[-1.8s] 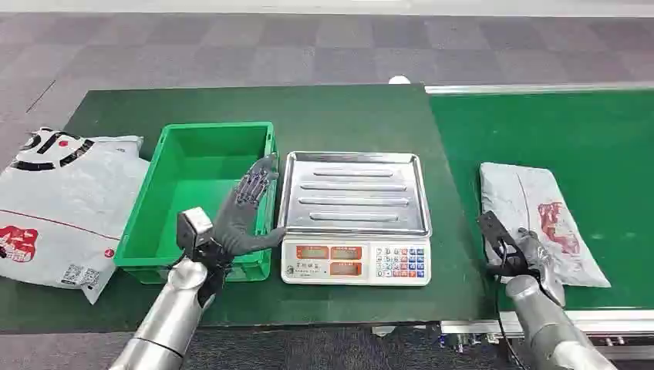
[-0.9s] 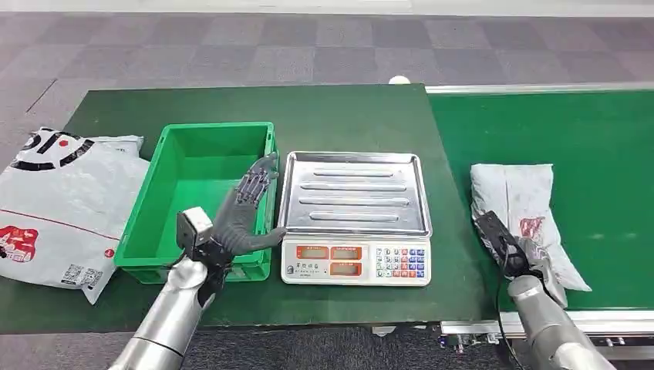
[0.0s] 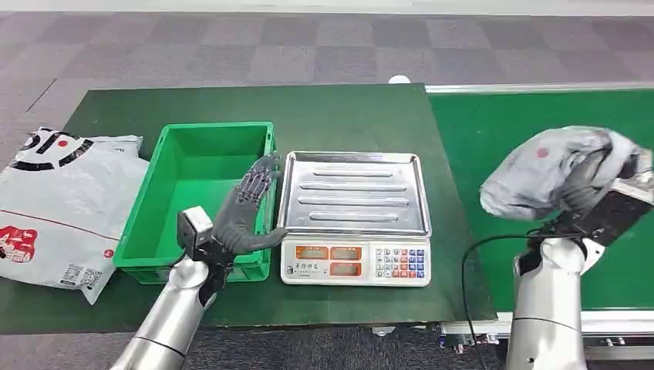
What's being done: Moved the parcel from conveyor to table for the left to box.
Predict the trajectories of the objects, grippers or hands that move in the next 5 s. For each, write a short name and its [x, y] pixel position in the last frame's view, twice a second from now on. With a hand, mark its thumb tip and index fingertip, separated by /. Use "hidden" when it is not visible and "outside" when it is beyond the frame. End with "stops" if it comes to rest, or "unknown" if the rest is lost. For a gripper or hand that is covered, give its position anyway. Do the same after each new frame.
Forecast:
small white mailer parcel: [564, 174] [603, 164] [593, 145] [495, 161] [396, 177] [388, 185] [379, 192] [372, 195] stops
left robot hand: [286, 231]/[278, 154] [292, 230]/[285, 151] [291, 230]/[284, 152] [290, 234]/[283, 155] [289, 238]/[282, 158] [289, 239]/[281, 160] [288, 240]/[281, 161] [287, 242]/[281, 163] [286, 244]/[281, 165] [288, 243]/[282, 167] [305, 235]/[292, 166]
right robot hand: [564, 191]/[596, 155] [607, 174]/[642, 143] [577, 107]/[618, 102] [472, 151]/[489, 136] [366, 194]/[360, 171] [358, 199]/[353, 176] [350, 204]/[345, 181] [343, 208]/[335, 178] [349, 203]/[338, 149] [371, 182]/[366, 95] [395, 166]/[417, 73]

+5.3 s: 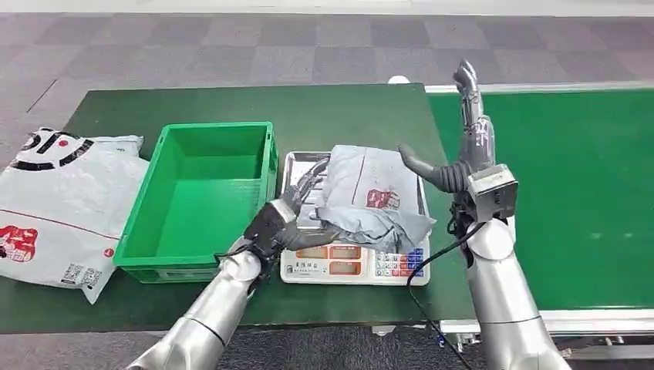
small white mailer parcel: [372, 197] [381, 215] [383, 218] [382, 217] [379, 214] [376, 211] [376, 211] [298, 178] [222, 154] [183, 152] [191, 169]
left robot hand: [338, 233]/[329, 159] [394, 272]/[403, 204] [399, 274]/[415, 221] [397, 270]/[411, 224] [387, 256]/[396, 233] [381, 233]/[390, 220] [374, 213]/[373, 185] [280, 168]/[274, 141] [196, 142]/[190, 125] [157, 141]/[149, 126] [163, 148]/[130, 130]
right robot hand: [401, 147]/[462, 62] [403, 147]/[466, 63] [401, 153]/[463, 71] [400, 155]/[461, 75] [400, 158]/[460, 78] [400, 160]/[461, 80] [400, 162]/[461, 82] [407, 159]/[468, 81] [412, 156]/[476, 77] [415, 153]/[481, 73] [413, 152]/[477, 71]

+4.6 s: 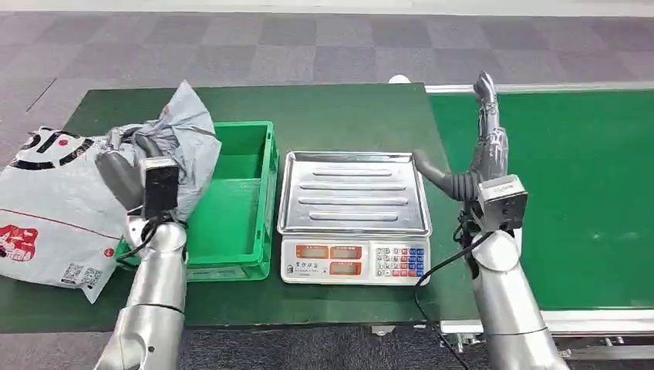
small white mailer parcel: [176, 151] [195, 173] [214, 195] stops
left robot hand: [149, 141]/[141, 127] [167, 149]/[128, 131] [184, 157]/[114, 136] [216, 173]/[162, 134] [249, 189]/[210, 133] [277, 204]/[252, 136] [285, 216]/[267, 153] [285, 216]/[266, 152] [282, 215]/[261, 153] stops
right robot hand: [416, 152]/[482, 73] [412, 152]/[475, 71] [409, 152]/[468, 69] [416, 150]/[475, 78] [423, 149]/[482, 86] [427, 155]/[486, 101] [423, 184]/[479, 137] [420, 182]/[475, 136] [415, 186]/[466, 140] [412, 187]/[461, 141] [402, 188]/[449, 138]

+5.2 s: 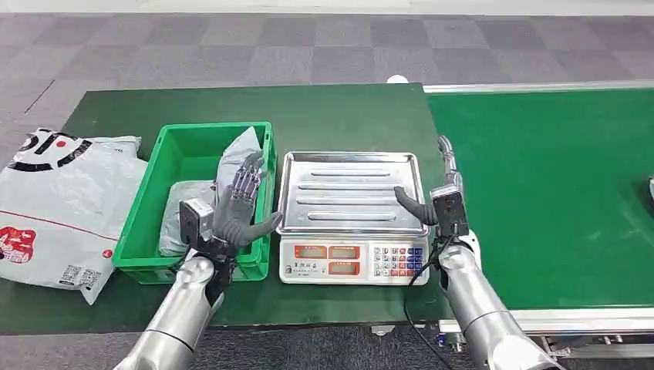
long white mailer parcel with red logo: [652, 190] [650, 193] [648, 195] [647, 198] [645, 201] [643, 205] [641, 209] [639, 213] [638, 217] [637, 222] [635, 226]

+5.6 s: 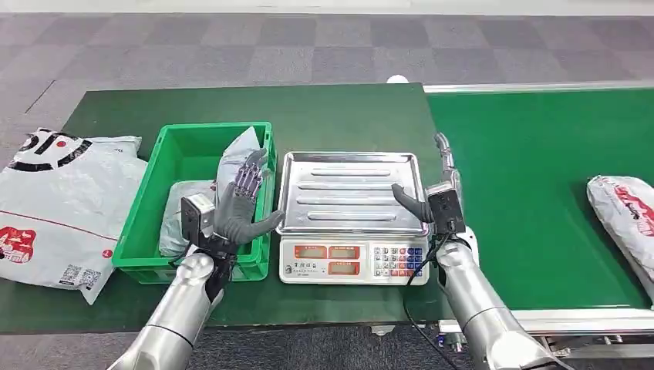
long white mailer parcel with red logo: [634, 232] [631, 236] [628, 239] [624, 240] [620, 241] [616, 242] [612, 242] [608, 243] [603, 243] [598, 243] [593, 243]
left robot hand: [282, 213]/[265, 150] [282, 213]/[265, 150] [282, 213]/[265, 150] [282, 213]/[265, 150] [282, 213]/[265, 150] [280, 214]/[262, 152] [277, 217]/[259, 154] [274, 219]/[255, 156] stops
right robot hand: [393, 186]/[439, 134] [393, 186]/[439, 134] [392, 186]/[438, 134] [393, 186]/[439, 134] [393, 185]/[439, 134] [432, 190]/[482, 141] [496, 199]/[553, 153] [559, 208]/[623, 164] [567, 221]/[614, 198] [563, 228]/[597, 217] [560, 229]/[589, 219]

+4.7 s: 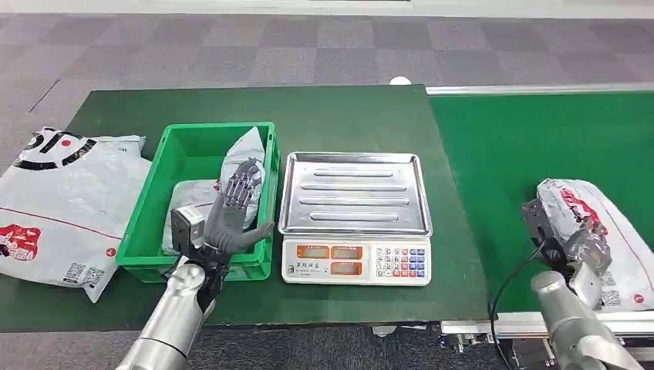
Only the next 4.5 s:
long white mailer parcel with red logo: [596, 243] [591, 243] [587, 243] [581, 243] [576, 243] [571, 243] [565, 243] [559, 243] [553, 243] [546, 243]
right robot hand: [562, 229]/[593, 219] [559, 229]/[586, 219] [555, 229]/[580, 218] [551, 229]/[572, 218] [547, 229]/[566, 218] [544, 229]/[563, 218] [540, 229]/[560, 219] [535, 230]/[554, 221] [529, 231]/[549, 224] [525, 233]/[542, 226]

